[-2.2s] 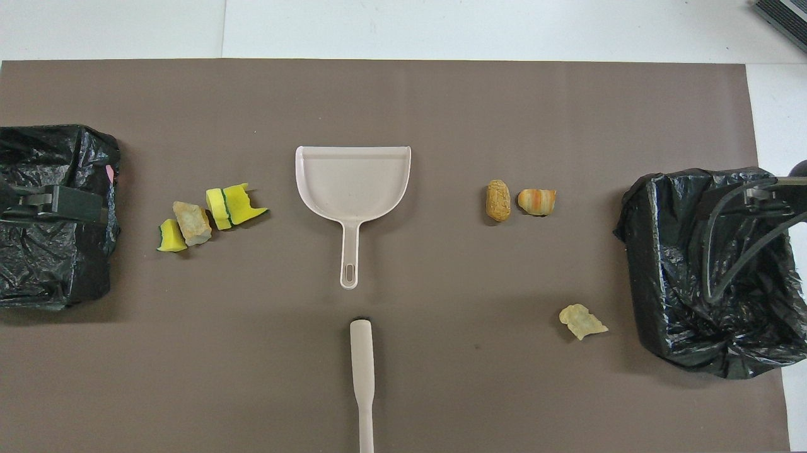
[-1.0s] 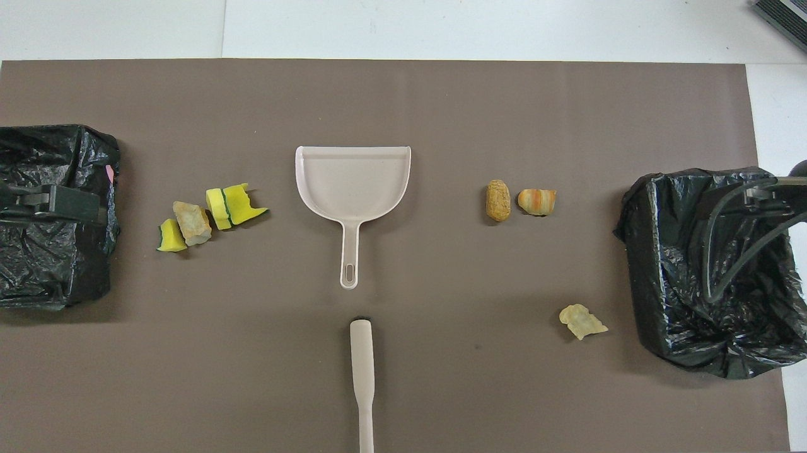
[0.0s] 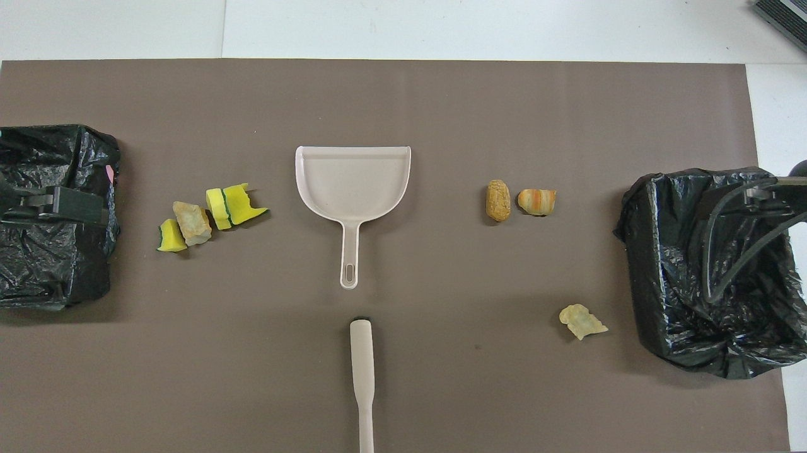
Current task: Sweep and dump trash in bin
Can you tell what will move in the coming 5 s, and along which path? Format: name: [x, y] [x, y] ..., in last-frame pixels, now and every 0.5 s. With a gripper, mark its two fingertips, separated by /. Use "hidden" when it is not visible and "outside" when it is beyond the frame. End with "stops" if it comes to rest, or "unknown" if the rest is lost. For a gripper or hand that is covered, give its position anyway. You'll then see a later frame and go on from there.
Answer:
beige hand brush: [363, 394] [363, 394] [363, 394] [363, 394] [363, 394] [363, 394] [364, 394] [356, 392] [297, 360] [189, 296] [151, 252]
robot's left gripper: [100, 216]/[26, 219] [145, 235]/[75, 233] [229, 299]/[165, 288] [328, 375]/[267, 371] [387, 426]/[333, 427] [395, 435]/[345, 436] [393, 429]/[349, 430] [373, 431]/[360, 430] [318, 404]/[303, 406] [197, 331]/[180, 333] [153, 281]/[136, 282]
robot's right gripper: [771, 214]/[704, 210] [771, 214]/[704, 210] [771, 214]/[704, 210] [770, 217]/[704, 214] [763, 216]/[696, 215] [656, 206]/[595, 206] [607, 210]/[547, 206] [609, 210]/[549, 206] [568, 217]/[510, 217] [488, 224]/[434, 219] [403, 246]/[358, 243]

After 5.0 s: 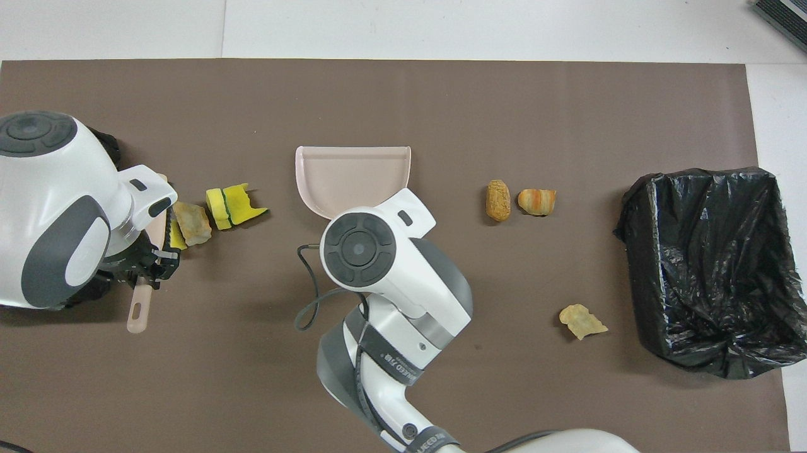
beige dustpan: [353, 199] [353, 199] [353, 199] [352, 196] [364, 186] [384, 177] [390, 196] [387, 208] [381, 216] [382, 230] [374, 233]
beige hand brush: [149, 249] [135, 244] [132, 243] [144, 241] [168, 239] [164, 229] [163, 215] [165, 224] [160, 242] [196, 249] [258, 251]
small yellow sponge piece: [171, 237] [171, 237] [171, 237] [173, 237] [189, 238] [189, 231] [193, 238] [202, 245] [202, 245] [222, 245] [284, 245]
pale tan food chunk: [192, 223] [192, 223] [192, 223] [192, 223] [206, 222] [226, 221] [226, 221] [226, 221] [226, 221] [235, 219] [298, 219]
yellow-green sponge piece: [219, 209] [219, 209] [219, 209] [219, 209] [230, 207] [245, 204] [245, 204] [245, 204] [245, 204] [251, 203] [297, 195]
jagged yellow sponge piece: [243, 204] [243, 204] [243, 204] [243, 204] [253, 201] [266, 196] [266, 196] [266, 196] [266, 196] [271, 194] [295, 178]
robot's left gripper: [152, 281]/[135, 282] [139, 275]/[123, 276] [136, 274]/[120, 275] [146, 275]/[131, 276] [180, 271]/[167, 273] [169, 255]/[155, 259] [176, 244]/[165, 250] [189, 247]/[178, 253] [157, 278]/[142, 278] [197, 280]/[184, 280] [271, 281]/[259, 281]
robot's right gripper: [400, 248]/[355, 244] [370, 250]/[338, 249] [364, 247]/[335, 247] [360, 252]/[345, 252] [373, 239]/[357, 241] [436, 216]/[422, 226] [459, 211]/[451, 226] [442, 216]/[438, 231] [441, 209]/[440, 225] [440, 209]/[442, 225] [432, 213]/[434, 229]

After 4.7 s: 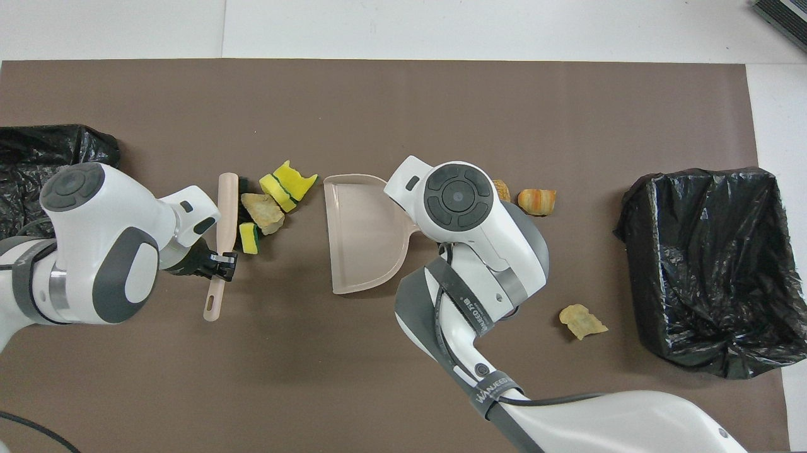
beige dustpan: [382, 232] [367, 234] [366, 234] [370, 239] [372, 237] [372, 234] [365, 225] [361, 218] [371, 208] [417, 190] [505, 184]
beige hand brush: [223, 243] [286, 258] [294, 260] [247, 233] [243, 200] [255, 220] [283, 240] [284, 247] [246, 231] [229, 235] [288, 277]
small yellow sponge piece: [248, 238] [311, 251] [329, 258] [334, 264] [333, 261] [334, 257] [336, 253] [335, 250] [344, 241] [388, 225] [475, 222]
pale tan food chunk: [262, 213] [325, 224] [338, 233] [343, 239] [343, 234] [348, 233] [357, 237] [359, 238] [368, 229] [414, 213] [503, 208]
yellow-green sponge piece: [277, 194] [312, 196] [323, 199] [307, 204] [315, 189] [318, 184] [342, 192] [354, 198] [363, 191] [408, 172] [494, 163]
jagged yellow sponge piece: [295, 181] [295, 175] [281, 186] [285, 188] [284, 190] [290, 192] [315, 211] [322, 220] [328, 212] [371, 194] [455, 189]
robot's left gripper: [230, 273]/[218, 273] [294, 288]/[282, 288] [297, 294]/[283, 295] [249, 271]/[235, 272] [234, 234]/[222, 230] [249, 253]/[237, 249] [289, 283]/[276, 280] [284, 283]/[271, 283] [266, 265]/[253, 268] [216, 273]/[199, 273] [291, 312]/[275, 311]
robot's right gripper: [439, 210]/[441, 226] [427, 215]/[429, 230] [427, 215]/[428, 230] [432, 221]/[433, 236] [433, 222]/[433, 237] [437, 229]/[435, 244] [431, 223]/[429, 239] [427, 216]/[425, 231] [429, 214]/[427, 229] [486, 189]/[483, 205] [588, 174]/[587, 192]

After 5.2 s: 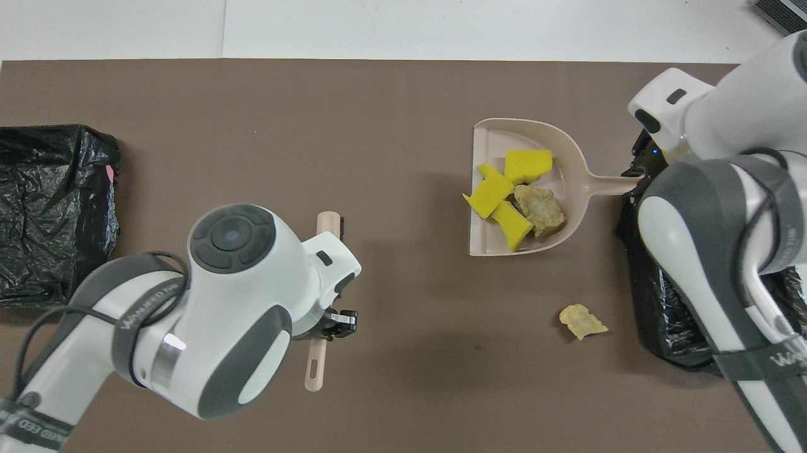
beige dustpan: [541, 186] [670, 197] [772, 235] [798, 277] [802, 293] [803, 285] [786, 270] [719, 247] [629, 208] [534, 159] [421, 169]
beige hand brush: [324, 296] [360, 328] stops
small yellow sponge piece: [511, 225] [634, 235] [733, 268] [717, 302] [681, 316] [681, 316] [681, 316] [681, 316] hidden hidden [681, 316]
pale tan food chunk: [540, 210] [664, 218] [767, 254] [737, 279] [682, 278] [678, 276] [678, 276] hidden [678, 276] hidden [678, 276]
yellow-green sponge piece: [528, 165] [650, 174] [757, 211] [774, 246] [776, 255] [759, 249] [712, 253] hidden hidden hidden [707, 253]
jagged yellow sponge piece: [489, 193] [609, 200] [710, 234] [716, 266] [716, 274] [718, 269] [718, 269] hidden hidden hidden [718, 269]
robot's left gripper: [327, 331]/[311, 330] [371, 360]/[357, 360] [369, 361]/[355, 361] [369, 359]/[352, 359] [377, 334]/[328, 338] [292, 265]/[241, 273] [209, 255]/[156, 256] [139, 248]/[78, 246] [89, 254]/[16, 250] [81, 254]/[5, 251] [84, 227]/[7, 226]
robot's right gripper: [629, 175]/[628, 194] [775, 184]/[776, 204] outside outside outside outside outside outside [726, 257]/[711, 273] [582, 216]/[565, 225] [443, 225]/[426, 228]

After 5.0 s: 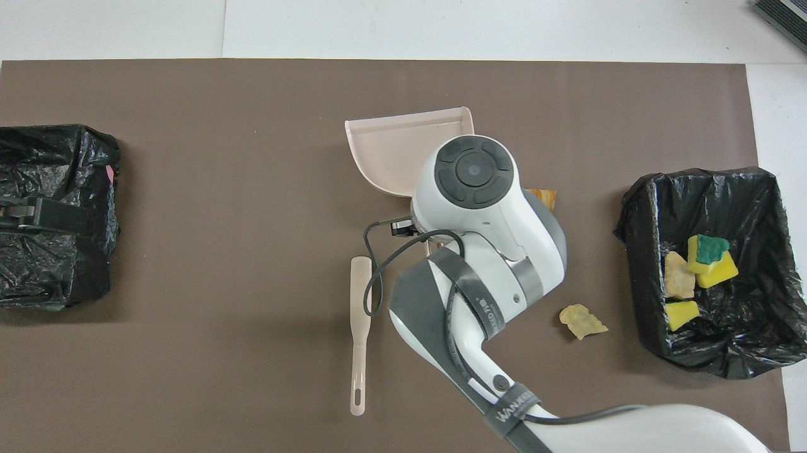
beige dustpan: [415, 170] [367, 167] [367, 163] [367, 164] [367, 164] [367, 164] [367, 164] [367, 164] [366, 164] [362, 164] [353, 157]
beige hand brush: [359, 332] [359, 332] [359, 332] [359, 332] [359, 332] [359, 332] [359, 332] [360, 332] [361, 332] [396, 322] [466, 320]
robot's left gripper: [84, 227]/[7, 226] [86, 225]/[9, 224] [78, 226]/[1, 227] [63, 226]/outside [63, 226]/outside [70, 226]/outside [249, 169]/[188, 167] [373, 185]/[324, 181] [401, 219]/[359, 212] [376, 219]/[356, 216] [330, 211]/[314, 208]
robot's right gripper: [438, 225]/[421, 228] [374, 221]/[359, 221] [383, 200]/[346, 199] [383, 254]/[330, 250] [378, 330]/[325, 325] [382, 367]/[331, 362] [379, 372]/[339, 370] [374, 370]/[341, 368] [366, 367]/[353, 366] [394, 361]/[381, 359] [465, 348]/[451, 343]

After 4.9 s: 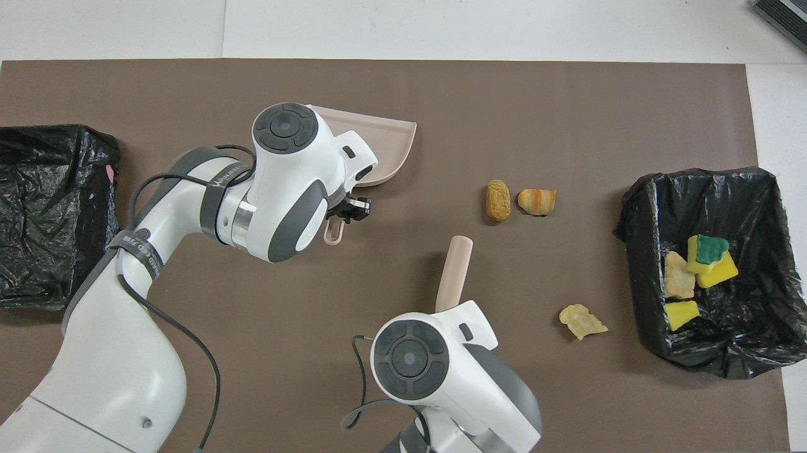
beige dustpan: [358, 164] [339, 144] [316, 189] [317, 226] [310, 229] [309, 223] [309, 220] [311, 216] [323, 219] [340, 236] [345, 244]
beige hand brush: [445, 317] [523, 329] [573, 373] [573, 361] [540, 312] [543, 273] [580, 241] [546, 242] [500, 252] [455, 264] [427, 269]
brown oblong nugget: [498, 200] [498, 200] [498, 200] [498, 200] [498, 200] [498, 200] [495, 201] [485, 203] [448, 212] [409, 223] [386, 229]
orange-striped bread piece: [537, 201] [537, 201] [537, 201] [537, 201] [537, 201] [537, 201] [532, 202] [512, 202] [470, 208] [428, 214] [402, 216]
pale yellow chip: [581, 321] [581, 321] [581, 317] [574, 298] [521, 255] [493, 242] [493, 242] [493, 242] [474, 247] [429, 257] [400, 263]
robot's left gripper: [347, 216]/[330, 214] [287, 193]/[275, 183] [241, 217]/[234, 203] [239, 245]/[237, 229] [230, 246]/[228, 230] [232, 244]/[230, 228] [233, 241]/[231, 225] [234, 238]/[231, 222] [245, 241]/[241, 226] [269, 262]/[266, 246] [274, 266]/[272, 250]
robot's right gripper: [441, 353]/[428, 348] [515, 359]/[501, 352] [570, 410]/[557, 402] [571, 397]/[557, 391] [529, 346]/[516, 342] [559, 312]/[545, 313] [614, 272]/[601, 275] [582, 271]/[570, 275] [515, 288]/[503, 291] [466, 301]/[454, 303] [404, 309]/[392, 310]

